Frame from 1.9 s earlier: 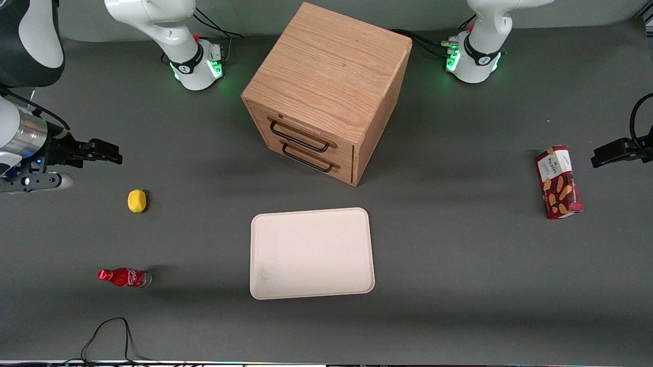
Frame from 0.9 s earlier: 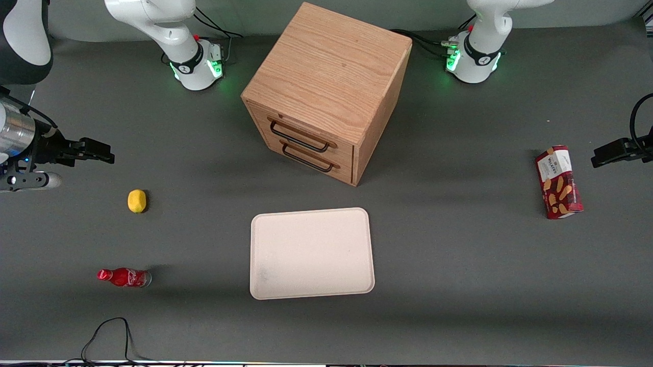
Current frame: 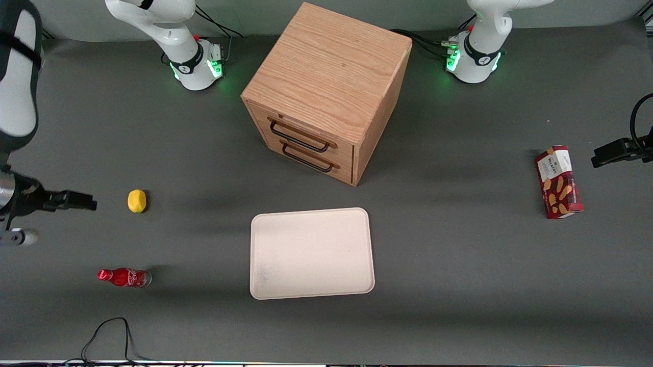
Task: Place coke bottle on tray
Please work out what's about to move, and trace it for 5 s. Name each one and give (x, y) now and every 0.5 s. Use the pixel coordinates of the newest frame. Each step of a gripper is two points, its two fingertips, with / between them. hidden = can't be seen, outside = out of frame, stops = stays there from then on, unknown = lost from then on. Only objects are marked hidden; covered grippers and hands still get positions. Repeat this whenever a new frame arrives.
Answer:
red coke bottle: (127, 277) (127, 277) (127, 277) (127, 277) (127, 277) (127, 277) (127, 277) (122, 267) (84, 236) (107, 232) (139, 231)
gripper: (56, 209)/(93, 208) (42, 246)/(77, 244) (72, 263)/(105, 260) (88, 274)/(120, 271) (93, 279)/(123, 275) (98, 279)/(120, 276) (106, 279)/(116, 277) (102, 269)/(113, 267) (53, 235)/(66, 233) (48, 216)/(62, 215) (108, 226)/(121, 225)

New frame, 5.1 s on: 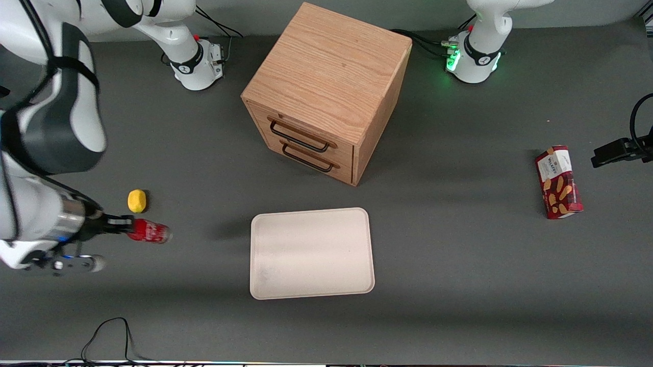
red coke bottle: (145, 230) (194, 247) (243, 263) (254, 269) (258, 271) stops
gripper: (124, 230)/(136, 230) (199, 247)/(211, 247) (227, 259)/(238, 261) (237, 264)/(247, 265) (240, 267)/(250, 269) (242, 268)/(252, 269) (232, 268)/(261, 272) (231, 268)/(261, 273) (225, 261)/(256, 266) (165, 235)/(197, 238) (96, 182)/(131, 182)

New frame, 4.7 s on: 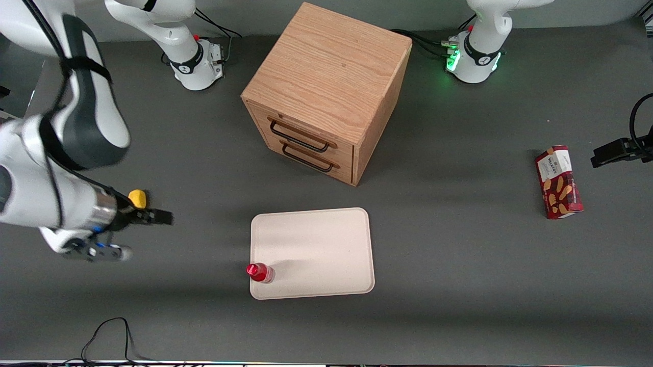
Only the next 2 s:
gripper: (137, 220)/(170, 221) (97, 169)/(131, 169) (95, 149)/(129, 148) (73, 141)/(107, 142) (66, 143)/(100, 143)

